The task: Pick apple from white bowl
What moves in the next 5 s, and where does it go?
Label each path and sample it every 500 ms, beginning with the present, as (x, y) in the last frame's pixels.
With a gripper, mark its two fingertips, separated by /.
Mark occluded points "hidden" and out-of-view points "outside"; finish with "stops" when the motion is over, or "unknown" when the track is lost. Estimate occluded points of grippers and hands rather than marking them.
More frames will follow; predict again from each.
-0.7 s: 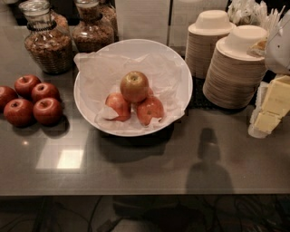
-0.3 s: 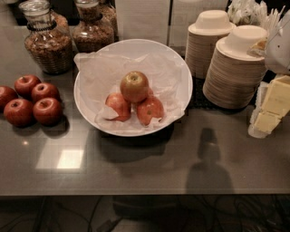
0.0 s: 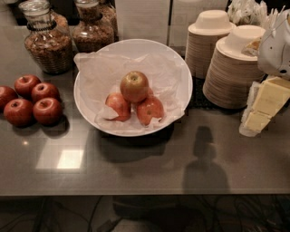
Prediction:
robot gripper: (247, 132)/(242, 51) (227, 128)/(225, 48) (196, 121)/(196, 43) (161, 114)/(162, 35) (143, 114)/(145, 39) (137, 118)/(139, 48) (138, 122)/(141, 54) (135, 120)/(139, 57) (132, 119)/(136, 60) (129, 114)/(134, 65) (126, 103)/(131, 72)

